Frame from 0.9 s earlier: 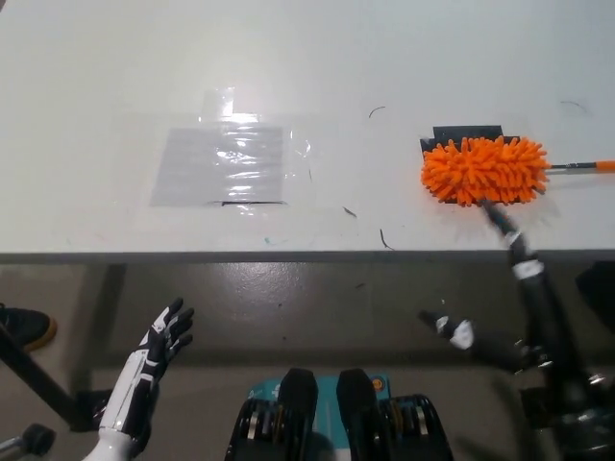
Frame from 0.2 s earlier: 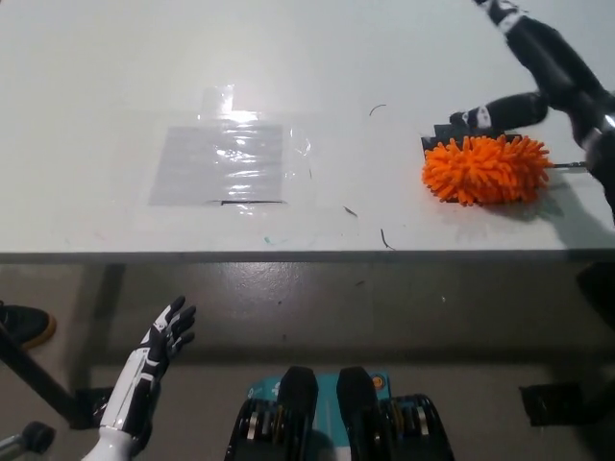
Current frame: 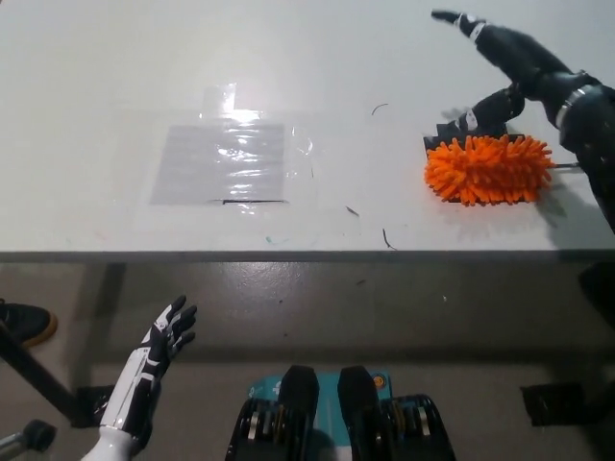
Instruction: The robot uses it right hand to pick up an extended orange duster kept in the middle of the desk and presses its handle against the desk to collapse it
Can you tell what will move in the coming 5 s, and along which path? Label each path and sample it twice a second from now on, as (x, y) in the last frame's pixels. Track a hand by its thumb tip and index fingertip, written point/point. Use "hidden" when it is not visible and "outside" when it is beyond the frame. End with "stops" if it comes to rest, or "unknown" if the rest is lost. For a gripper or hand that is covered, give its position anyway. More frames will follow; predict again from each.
orange duster: (504, 170) (505, 172) (504, 173) (505, 174) (508, 171) (518, 157) (528, 79) hidden (575, 2) (511, 8) (514, 14)
left robot hand: (160, 327)/(184, 296) (160, 327)/(184, 295) (160, 325)/(184, 294) (160, 319)/(184, 288) (159, 310)/(184, 280) (158, 309)/(184, 278) (158, 308)/(184, 278) (158, 308)/(184, 278) (157, 322)/(182, 291) stops
right robot hand: (445, 131)/(432, 13) (455, 181)/(438, 94) (452, 190)/(455, 112) (455, 203)/(469, 131) (498, 194)/(496, 132) (511, 180)/(521, 126) (522, 113)/(541, 69) outside outside outside outside

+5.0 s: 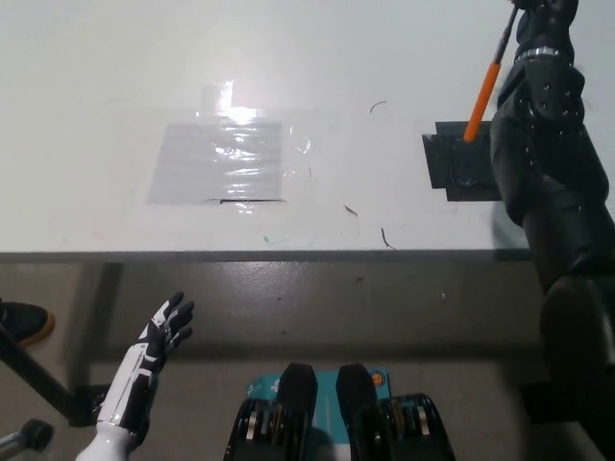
orange duster: (514, 14) (504, 31) (493, 59) (492, 67) (487, 66) hidden hidden (476, 125) (474, 143) stops
right robot hand: outside outside (459, 52)/(530, 51) (459, 76)/(524, 72) (460, 84)/(520, 71) (475, 28)/(525, 24) (475, 75)/(498, 45) (465, 157)/(465, 100) (436, 146)/(436, 71) (421, 81)/(443, 0) (449, 134)/(491, 45)

